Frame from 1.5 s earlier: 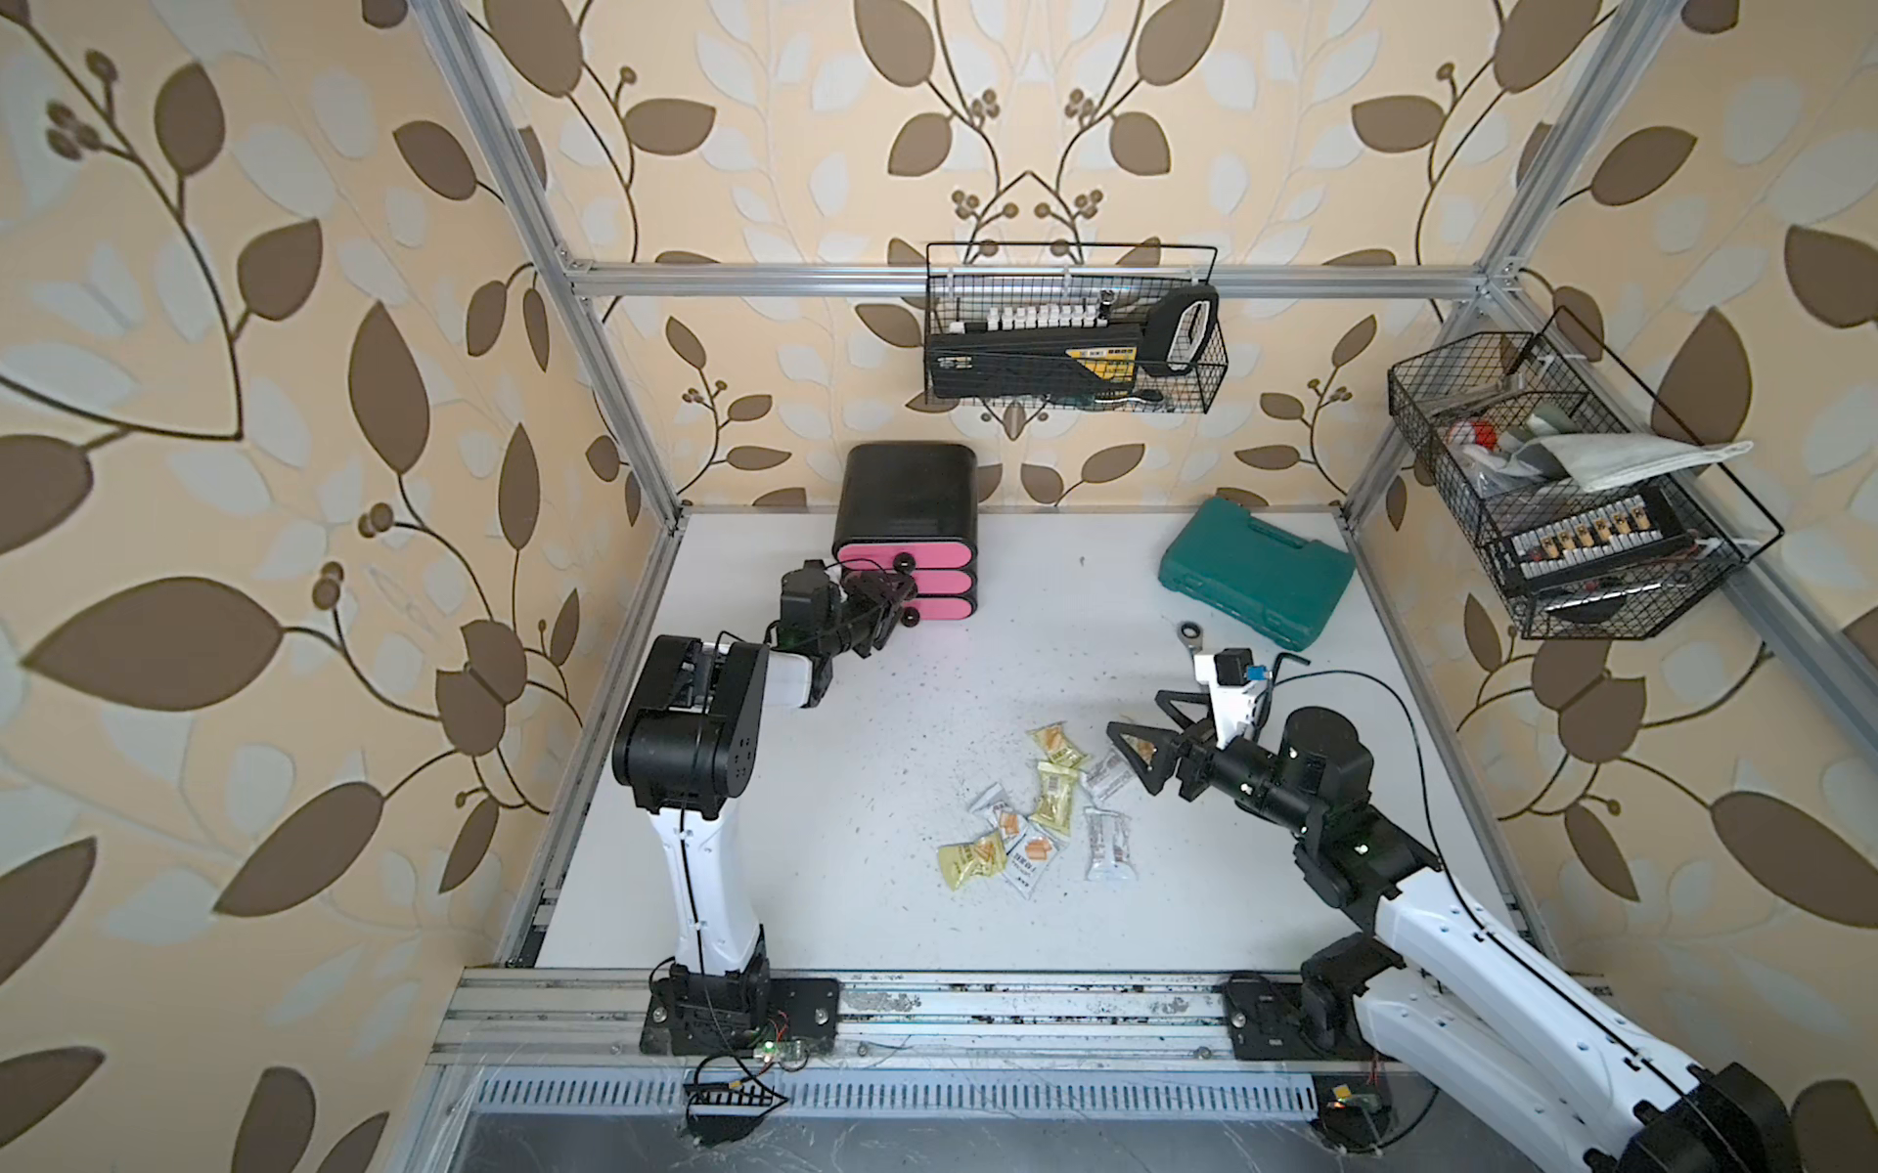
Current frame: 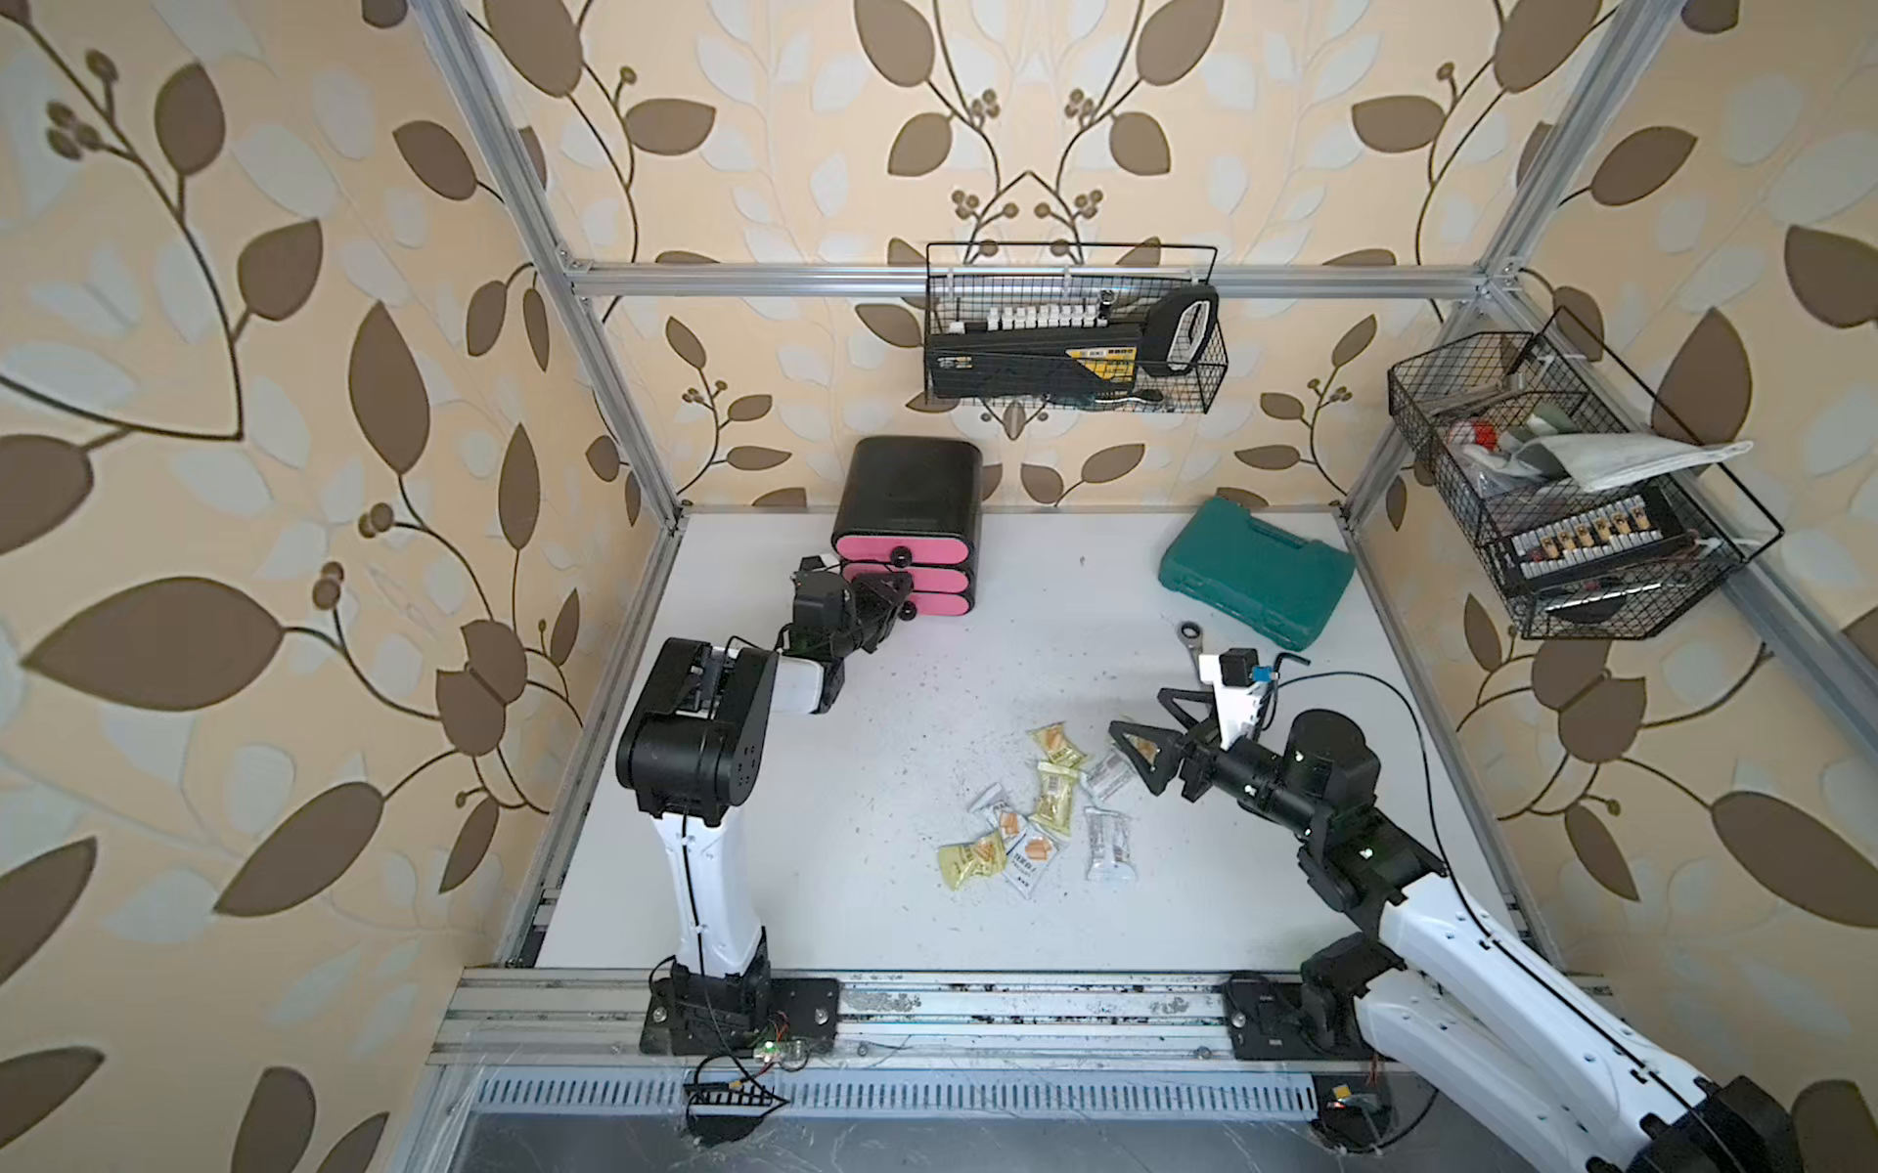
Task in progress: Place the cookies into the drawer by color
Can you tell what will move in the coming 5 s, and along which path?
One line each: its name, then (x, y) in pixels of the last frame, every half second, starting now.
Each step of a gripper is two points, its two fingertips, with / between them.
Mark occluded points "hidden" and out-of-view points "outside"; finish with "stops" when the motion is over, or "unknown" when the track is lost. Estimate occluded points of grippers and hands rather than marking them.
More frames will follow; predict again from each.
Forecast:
pink drawer: (904, 578) (907, 589) (910, 601) (908, 616) stops
yellow cookie packet: (968, 859) (968, 859) (968, 859) (968, 859) (968, 859) (968, 859) (968, 860) (963, 859) (947, 828) (931, 803) (919, 780)
robot's left gripper: (903, 591)/(909, 577) (905, 633)/(913, 618) (906, 663)/(915, 648) (895, 678)/(917, 649) (923, 673)/(965, 661) (974, 748)/(1025, 765) (962, 803)/(1022, 817) (973, 823)/(1002, 827) (955, 758)/(969, 757) (898, 671)/(913, 665) (921, 741)/(939, 736)

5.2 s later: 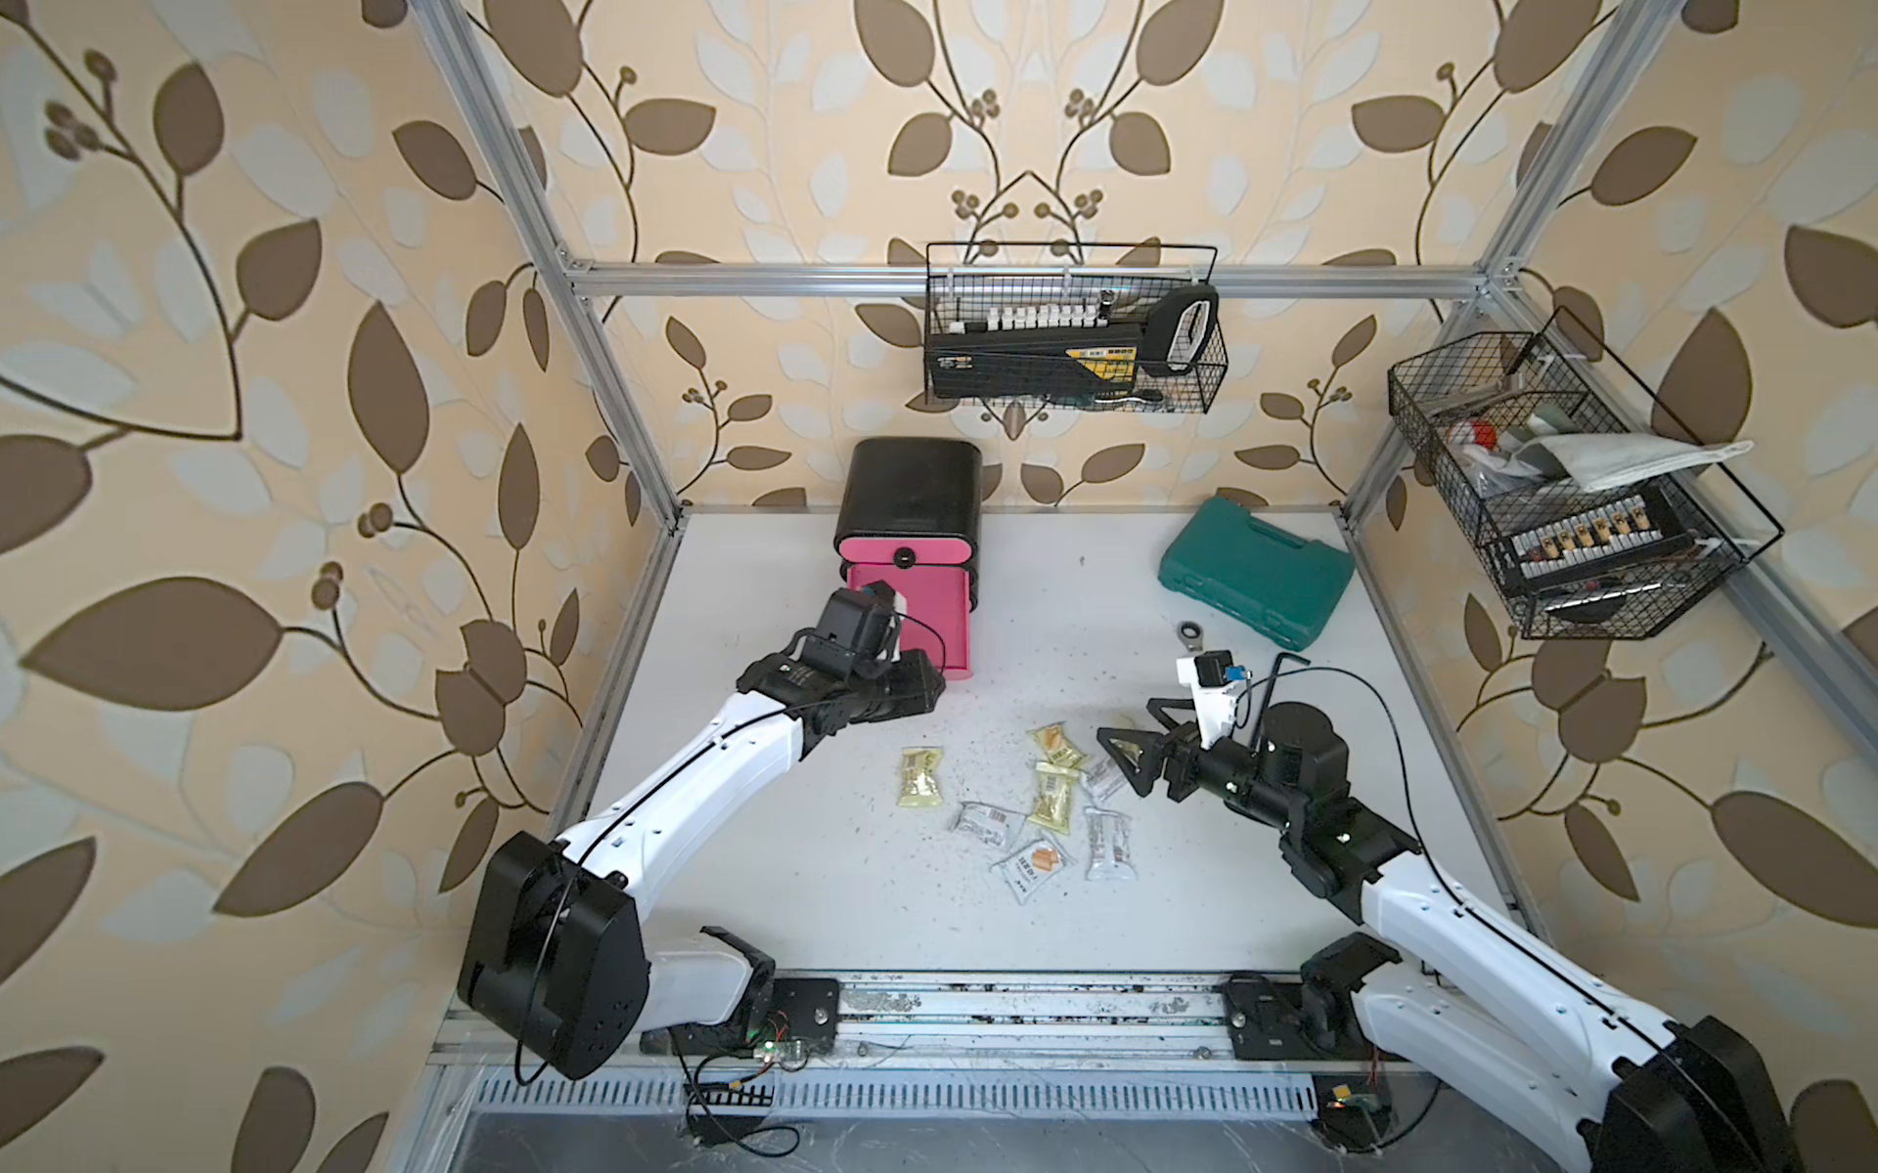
white cookie packet: (983, 821) hidden hidden hidden (889, 648) (896, 651) (906, 655) hidden hidden (910, 657) (910, 657)
robot's left gripper: (923, 691)/(947, 687) (929, 806)/(999, 825) (978, 814)/(1003, 816) (982, 789)/(995, 789) (899, 658)/(910, 652) (885, 652)/(895, 646) (877, 636)/(903, 623) (901, 614)/(934, 606) (1044, 774)/(1081, 790) (1030, 830)/(1073, 860) (1006, 862)/(1055, 902)

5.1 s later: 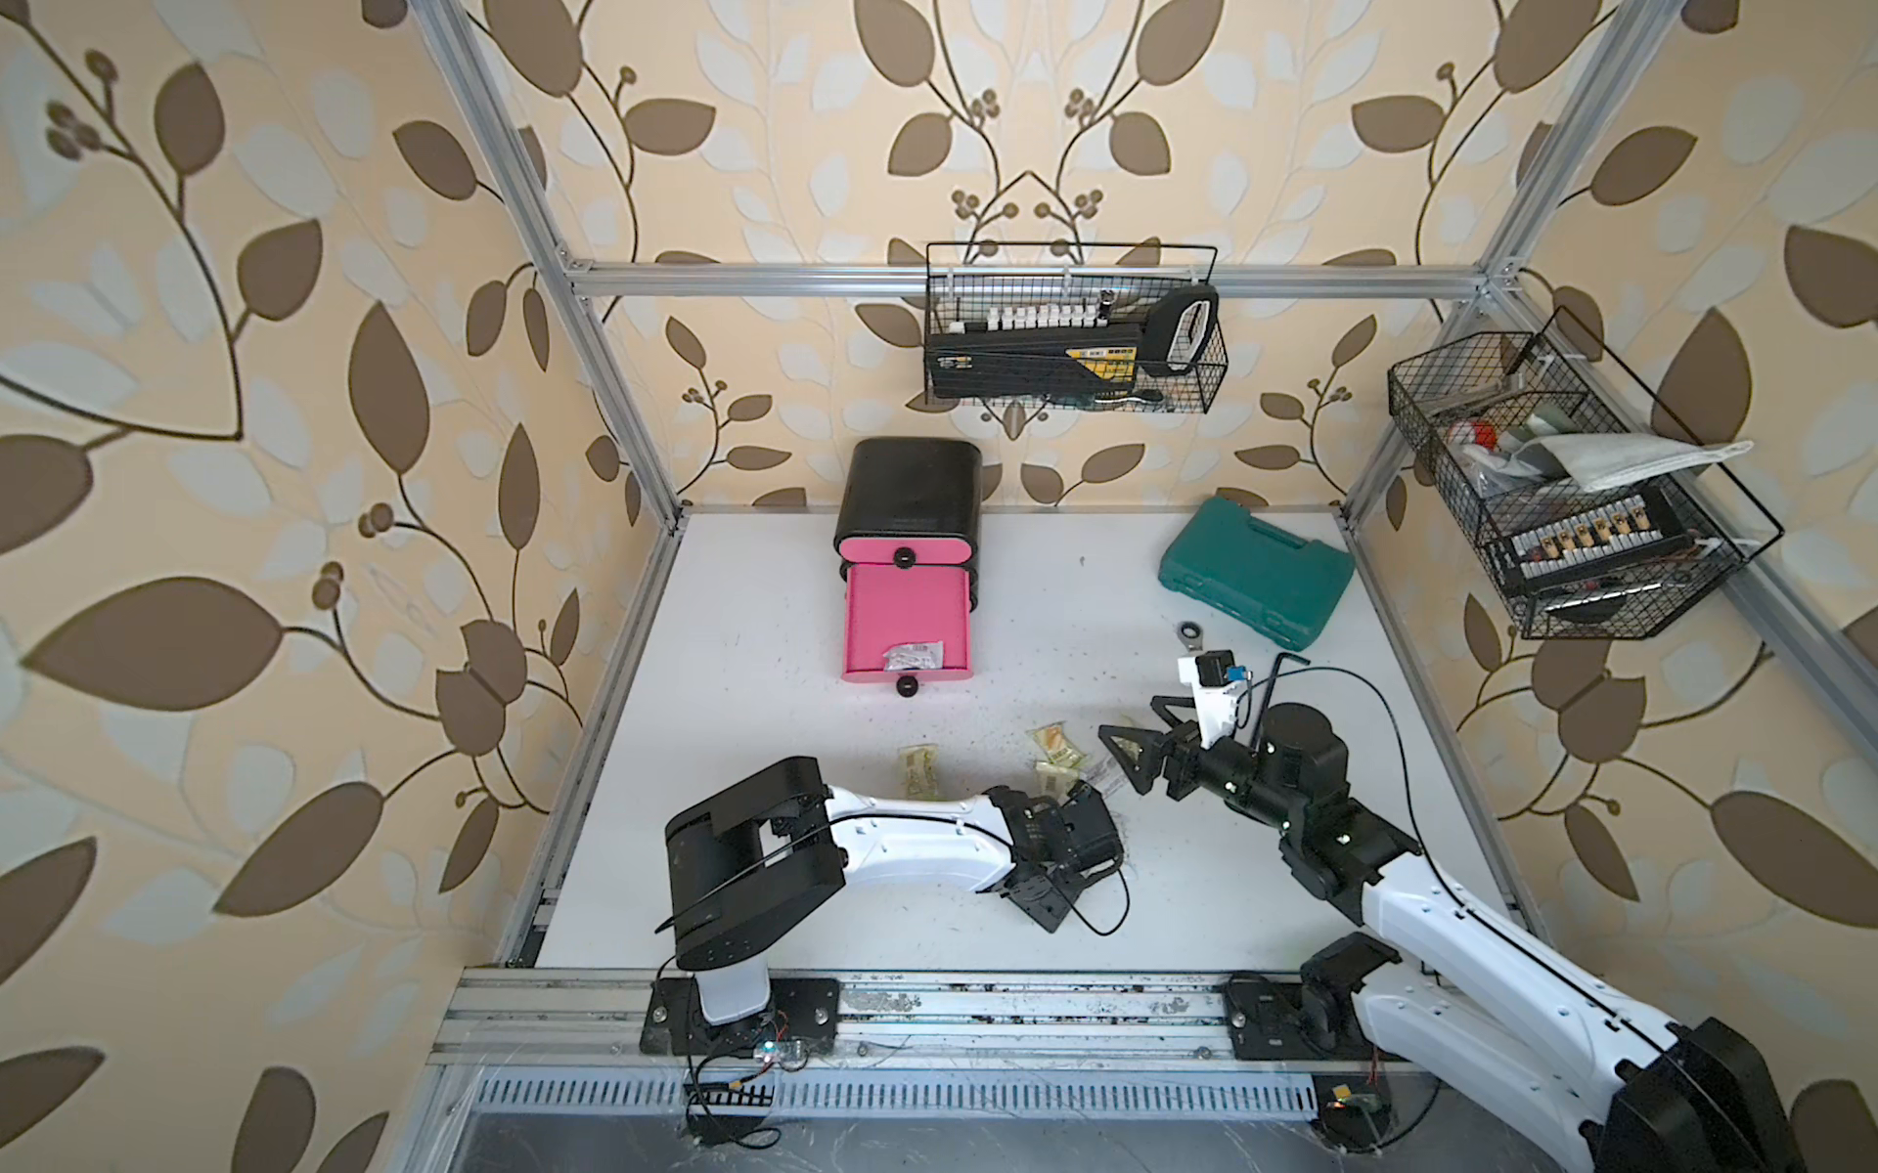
robot's left gripper: (1016, 869)/(1057, 903) (1040, 879)/(1067, 899) (1013, 816)/(1042, 831) (884, 680)/(914, 677) (849, 657)/(876, 652) (859, 637)/(888, 633) (858, 638)/(893, 632) (992, 669)/(1031, 670) (1077, 799)/(1114, 807) (1082, 837)/(1143, 848) (1098, 850)/(1137, 856)
robot's right gripper: (1101, 730)/(1151, 704) (1101, 730)/(1150, 704) (1101, 730)/(1151, 704) (1100, 730)/(1150, 705) (1099, 730)/(1149, 704) (1099, 730)/(1148, 705) (1099, 730)/(1148, 705) (1115, 718)/(1172, 700) (1146, 699)/(1212, 689) stops

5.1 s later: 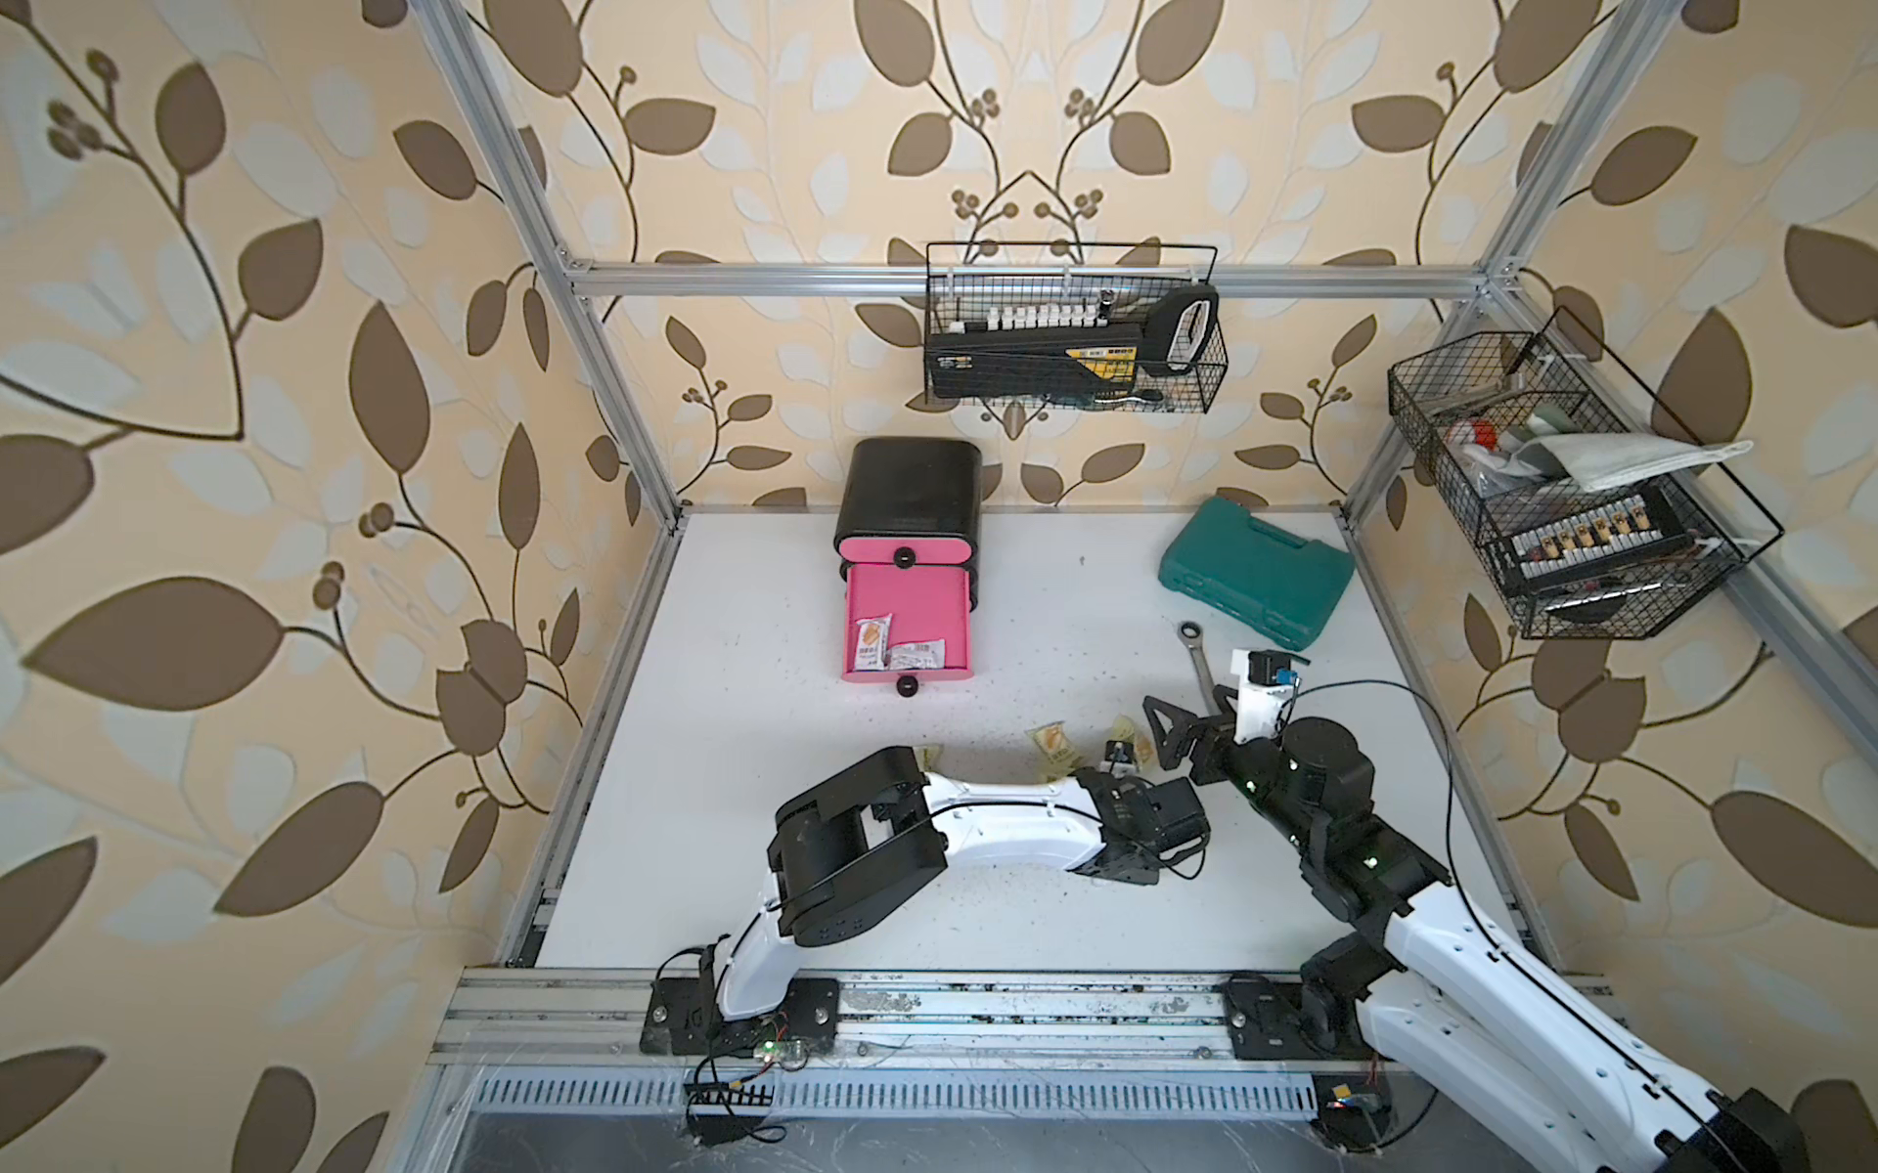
robot's left gripper: (1099, 852)/(1131, 858) (1096, 857)/(1115, 861) (1079, 793)/(1098, 796) (969, 670)/(986, 668) (918, 611)/(933, 607) (927, 615)/(948, 613) (939, 612)/(965, 610) (1052, 661)/(1082, 671) (1111, 746)/(1140, 764) (1096, 751)/(1130, 773) (1098, 773)/(1132, 796)

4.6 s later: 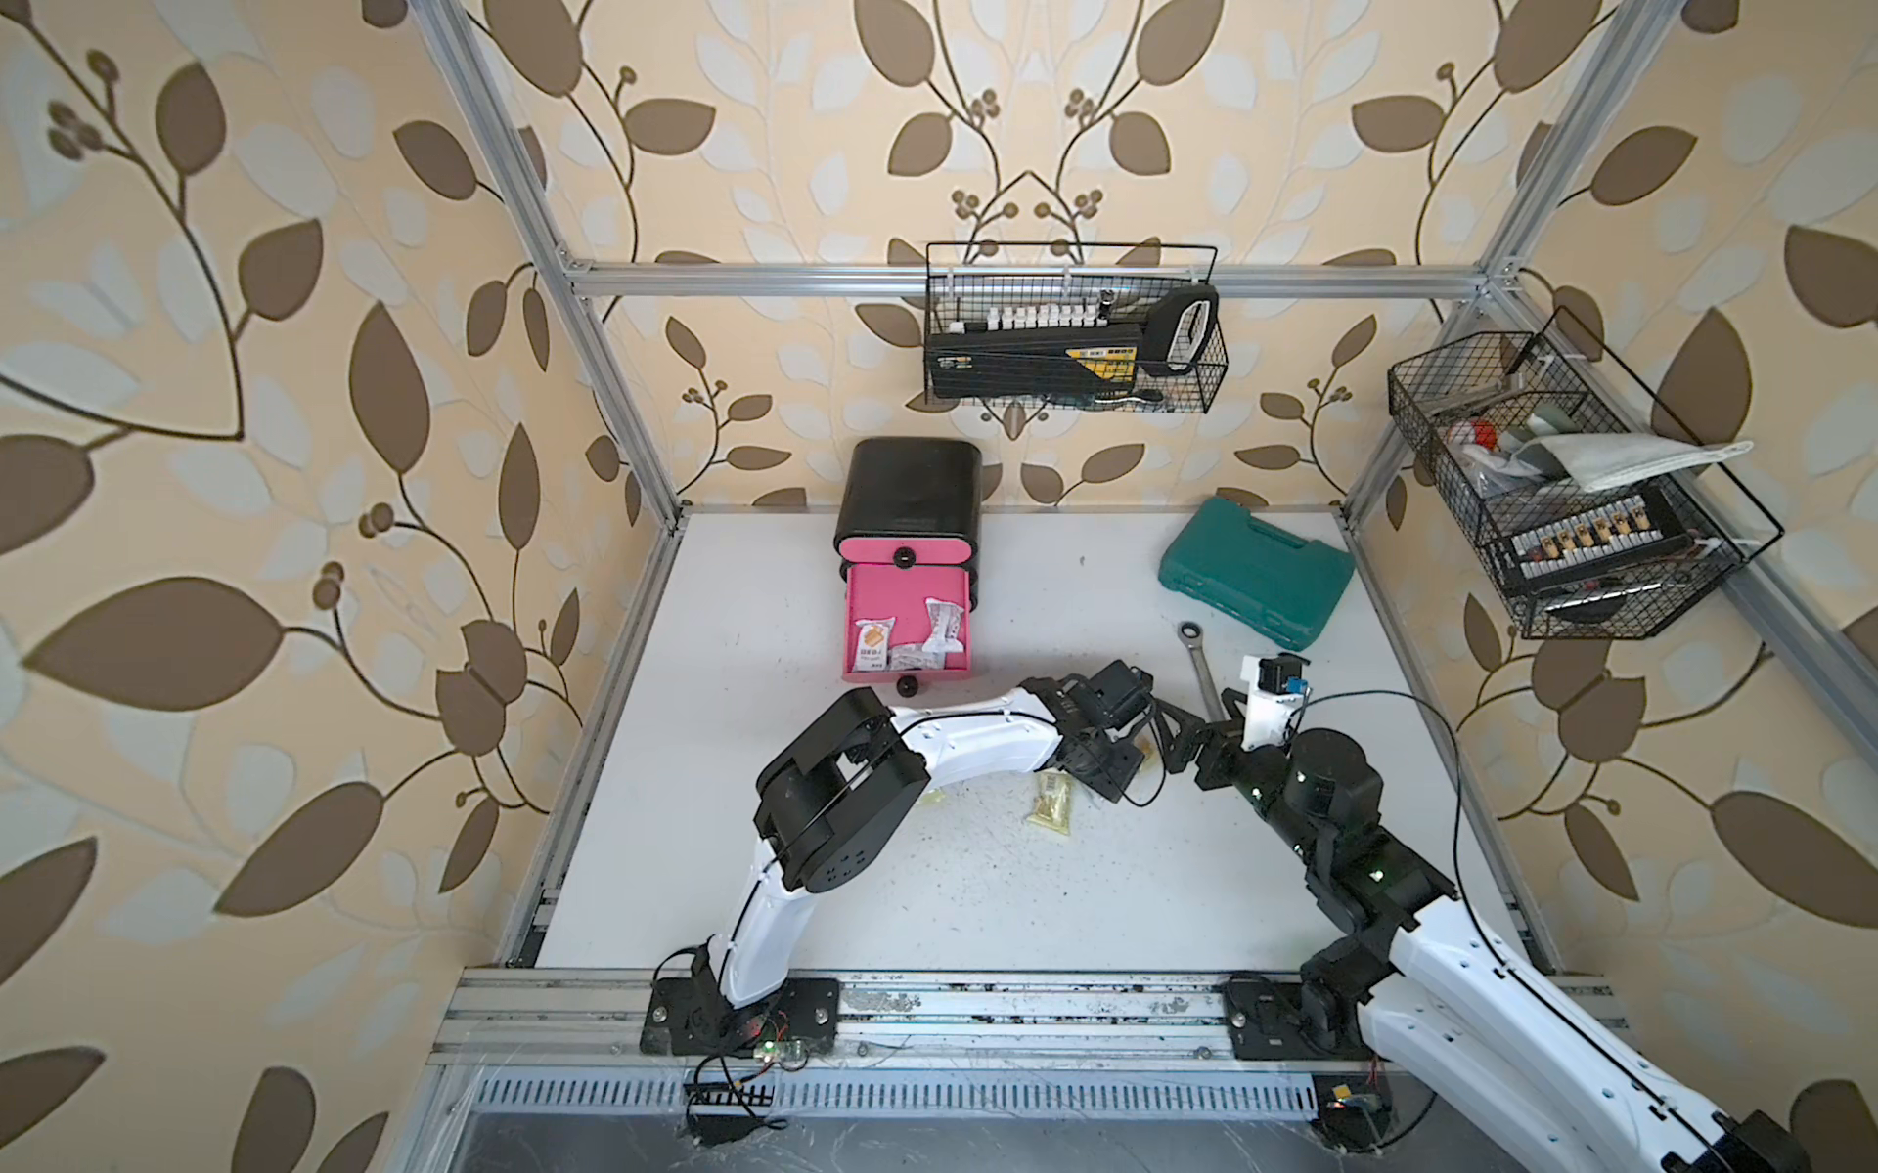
robot's left gripper: (1095, 759)/(1130, 781) (1097, 774)/(1131, 798) (1097, 779)/(1121, 799) (1075, 799)/(1095, 813) (1032, 701)/(1055, 709) (898, 634)/(920, 632) (893, 624)/(914, 621) (893, 620)/(925, 615) (896, 618)/(925, 609) (894, 730)/(918, 717) (889, 718)/(920, 708)

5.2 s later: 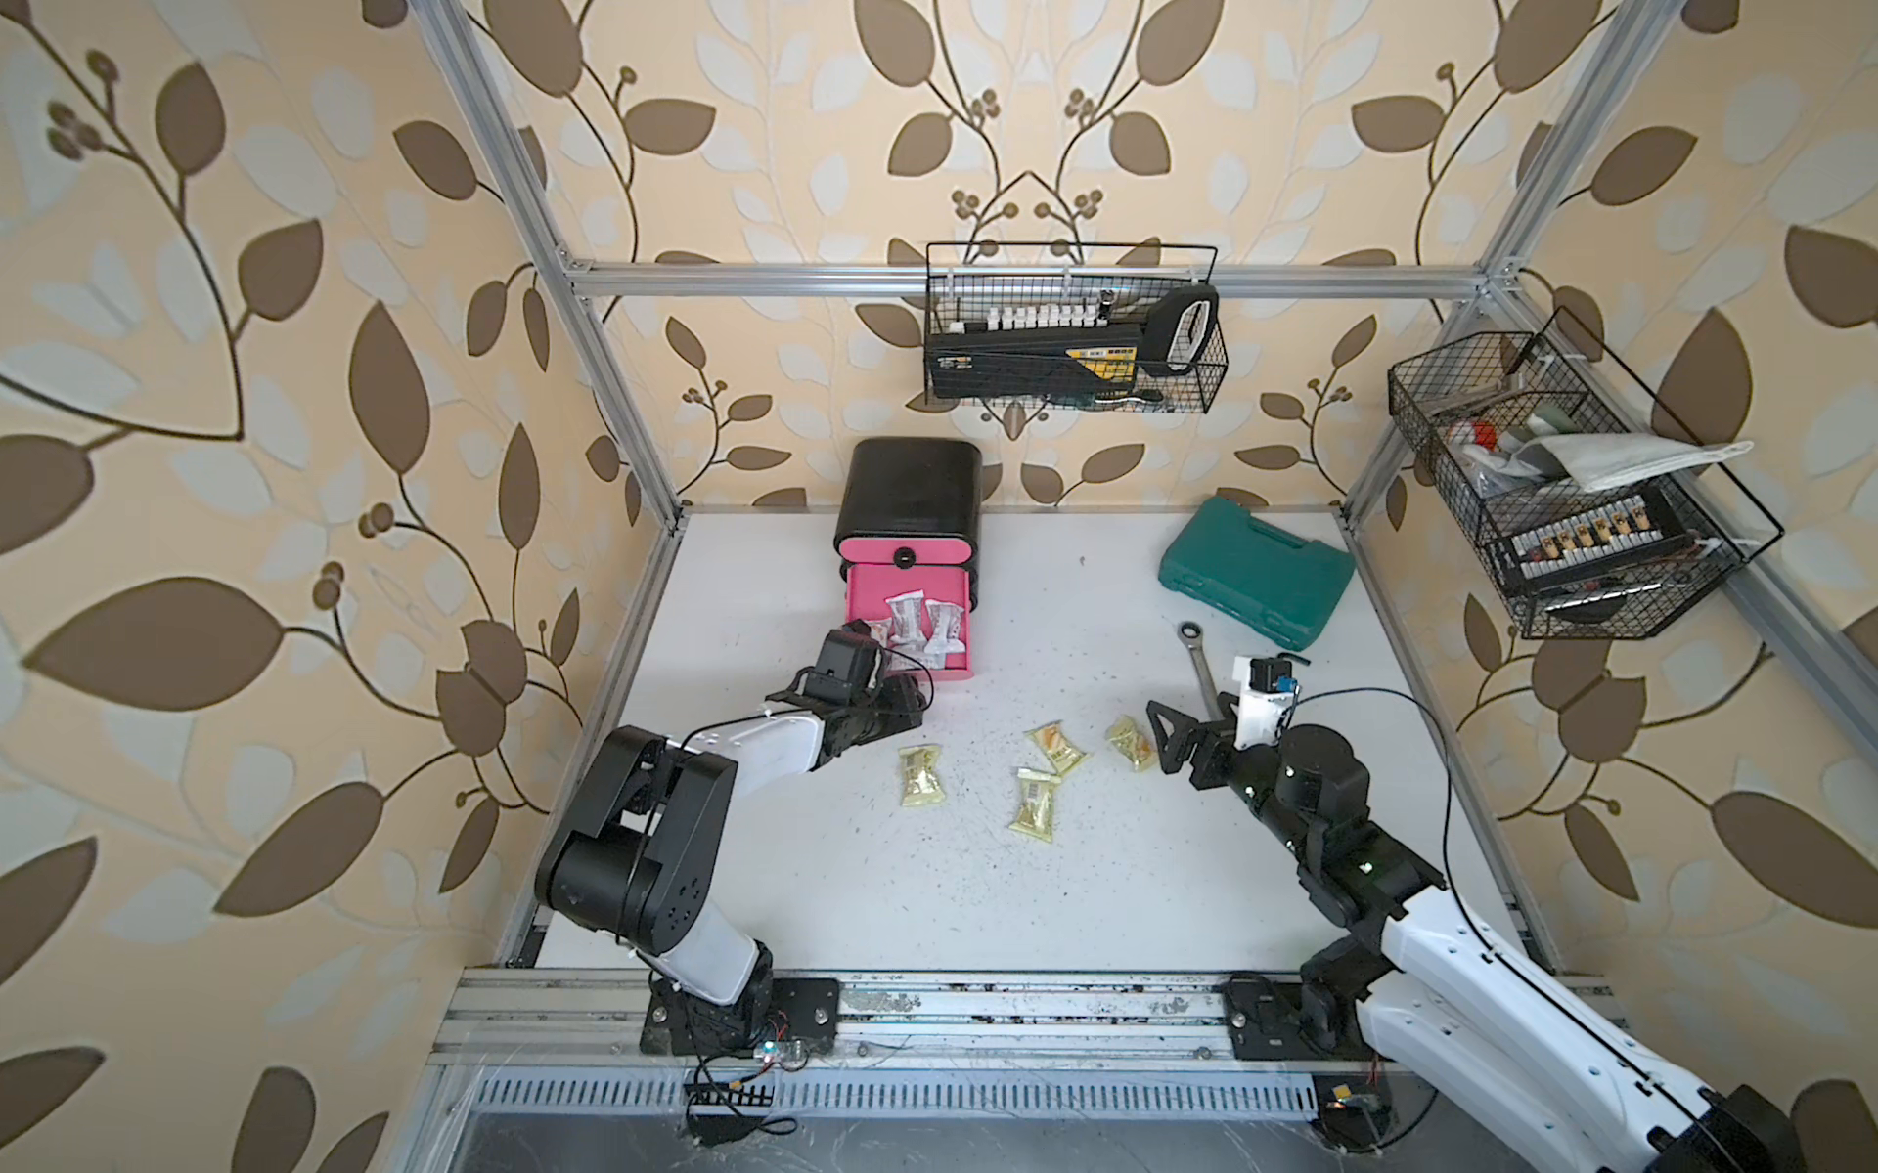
pink drawer: (907, 622) (907, 622) (906, 620) (905, 598) (910, 580) stops
white cookie packet: (910, 657) (910, 657) (909, 651) (907, 619) hidden hidden hidden hidden hidden hidden hidden
white cookie packet: (942, 628) (942, 628) (941, 625) (942, 598) (945, 575) hidden hidden hidden hidden hidden hidden
robot's left gripper: (892, 712)/(924, 702) (897, 696)/(920, 688) (895, 691)/(914, 685) (892, 648)/(911, 642) (900, 606)/(920, 600) (902, 577)/(932, 566) (910, 576)/(946, 564) (914, 626)/(933, 610) (833, 549)/(889, 527) (799, 618)/(877, 610) (759, 617)/(839, 603)
robot's right gripper: (1150, 706)/(1217, 699) (1150, 705)/(1217, 699) (1150, 705)/(1217, 699) (1150, 705)/(1217, 698) (1151, 704)/(1218, 697) (1152, 704)/(1218, 697) (1152, 704)/(1218, 697) (1150, 705)/(1217, 698) (994, 695)/(1032, 697) (942, 648)/(958, 669) (933, 614)/(942, 638)

